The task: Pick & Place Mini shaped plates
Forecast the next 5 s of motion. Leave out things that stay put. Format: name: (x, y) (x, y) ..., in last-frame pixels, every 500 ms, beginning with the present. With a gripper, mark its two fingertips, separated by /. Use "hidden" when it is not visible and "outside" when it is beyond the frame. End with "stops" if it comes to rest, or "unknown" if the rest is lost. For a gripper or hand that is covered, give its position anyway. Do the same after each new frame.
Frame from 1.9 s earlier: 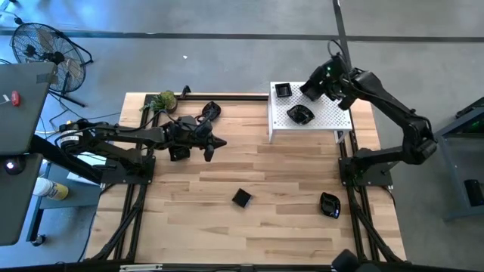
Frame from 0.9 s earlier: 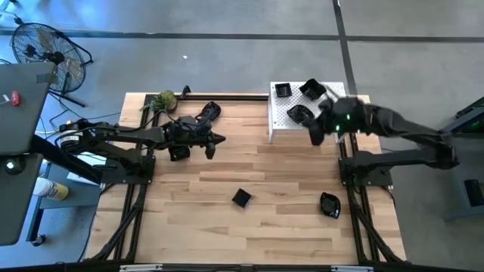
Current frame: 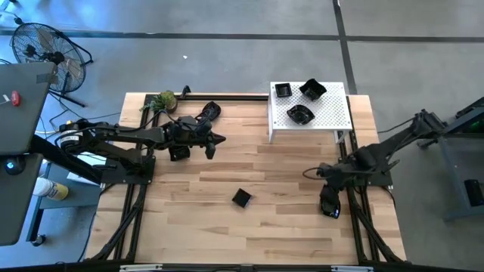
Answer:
black leaf-shaped mini plate: (330, 205) (330, 205) (330, 205) (314, 201) (296, 189) (288, 178) (288, 179) (288, 180) (286, 176) (285, 162) (284, 149)
robot's right gripper: (321, 197)/(322, 194) (327, 194)/(330, 189) (325, 199)/(326, 195) (324, 200)/(324, 199) (304, 179)/(304, 179) (296, 179)/(298, 179) (291, 177)/(293, 172) (289, 175)/(290, 169) (288, 173)/(289, 173) (286, 174)/(286, 174) (290, 143)/(290, 143)

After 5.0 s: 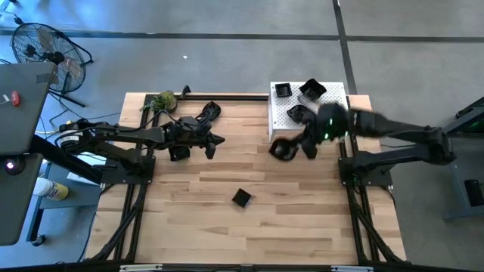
black leaf-shaped mini plate: (284, 149) (296, 110) (299, 111) stops
robot's left gripper: (225, 140)/(225, 140) (225, 140)/(225, 140) (225, 140)/(225, 140) (225, 140)/(225, 140) (224, 126)/(224, 126) (217, 114)/(217, 114) (214, 117)/(214, 117) (189, 128)/(189, 128) (178, 137)/(181, 140) (180, 139)/(183, 143) (181, 142)/(184, 145)
robot's right gripper: (290, 143)/(290, 143) (306, 104)/(306, 104) (307, 105)/(307, 105) (310, 105)/(312, 103) (303, 106)/(304, 106) (287, 119)/(287, 119) stops

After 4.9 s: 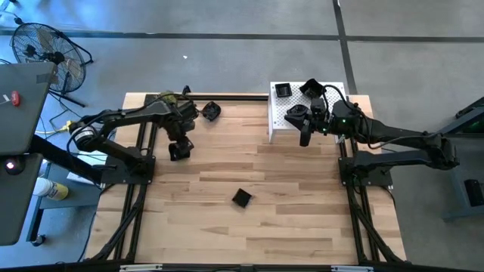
black wavy square mini plate: (179, 150) (179, 150) (179, 150) (179, 150) (179, 150) (179, 150) (179, 150) (179, 150) (184, 150) (207, 150) (230, 155)
robot's left gripper: (181, 142)/(184, 146) (183, 145)/(184, 146) (191, 141)/(191, 141) (210, 143)/(210, 143) (226, 146)/(226, 146) (197, 139)/(197, 139) (183, 137)/(184, 140) (180, 138)/(182, 143) (181, 145)/(182, 145) (203, 143)/(203, 143) (226, 149)/(226, 149)

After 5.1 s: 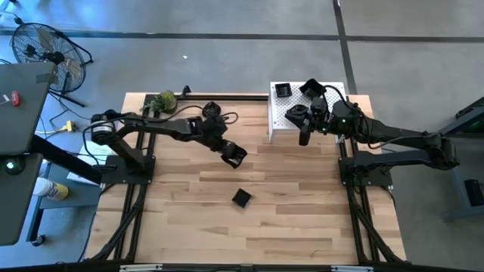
robot's left gripper: (230, 150)/(230, 150) (230, 150)/(232, 151) (233, 146)/(235, 148) (231, 127)/(232, 128) (218, 130)/(218, 131) (213, 130)/(213, 130) (212, 136)/(212, 136) stops
robot's right gripper: (285, 115)/(285, 115) (285, 116)/(285, 116) (285, 116)/(285, 116) (285, 116)/(285, 116) (281, 118)/(281, 118) (272, 136)/(272, 135) (255, 156)/(260, 152) (250, 157)/(261, 153) (244, 153)/(253, 152) (246, 159)/(250, 159) (246, 160)/(248, 160)

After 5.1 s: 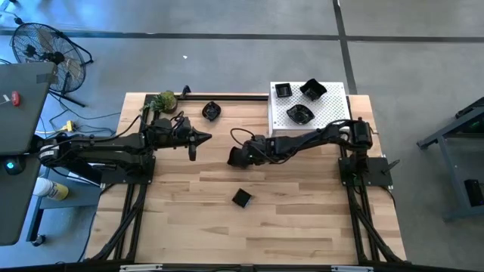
black wavy square mini plate: (239, 158) (236, 160) (236, 160) (234, 161) (253, 140) (277, 112) (301, 85) (305, 86) (310, 88) stops
robot's left gripper: (212, 136)/(212, 136) (212, 136)/(212, 136) (212, 136)/(212, 136) (212, 136)/(212, 136) (212, 136)/(212, 136) (212, 136)/(212, 136) (212, 136)/(212, 136) (212, 136)/(212, 136) (212, 135)/(212, 135) (212, 134)/(212, 134) (209, 120)/(209, 120)
robot's right gripper: (246, 160)/(248, 160) (246, 152)/(246, 152) (243, 156)/(247, 156) (242, 158)/(242, 158) (241, 153)/(241, 153) (256, 128)/(256, 128) (309, 90)/(309, 90) (327, 81)/(327, 81) (323, 87)/(323, 87) (316, 88)/(320, 90) (299, 103)/(299, 103)

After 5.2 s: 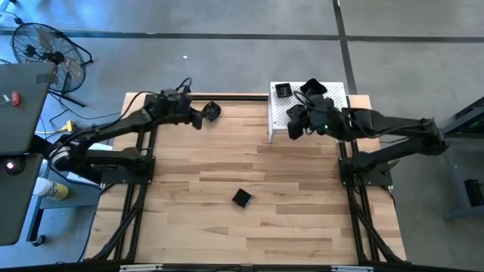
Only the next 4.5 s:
black leaf-shaped mini plate: (211, 111) (211, 111) (211, 111) (211, 111) (211, 111) (212, 111) (218, 112) (232, 134) (255, 159) (264, 168)
robot's left gripper: (207, 113)/(207, 113) (204, 110)/(207, 110) (199, 111)/(204, 110) (202, 109)/(204, 109) (202, 110)/(205, 109) (204, 110)/(204, 110) (207, 107)/(207, 107) (226, 129)/(226, 129) (250, 152)/(250, 152) (262, 160)/(262, 161)
robot's right gripper: (293, 110)/(293, 110) (291, 117)/(291, 116) (290, 117)/(290, 117) (290, 117)/(291, 117) (291, 116)/(291, 116) (291, 116)/(291, 116) (291, 116)/(291, 116) (300, 114)/(300, 114) stops

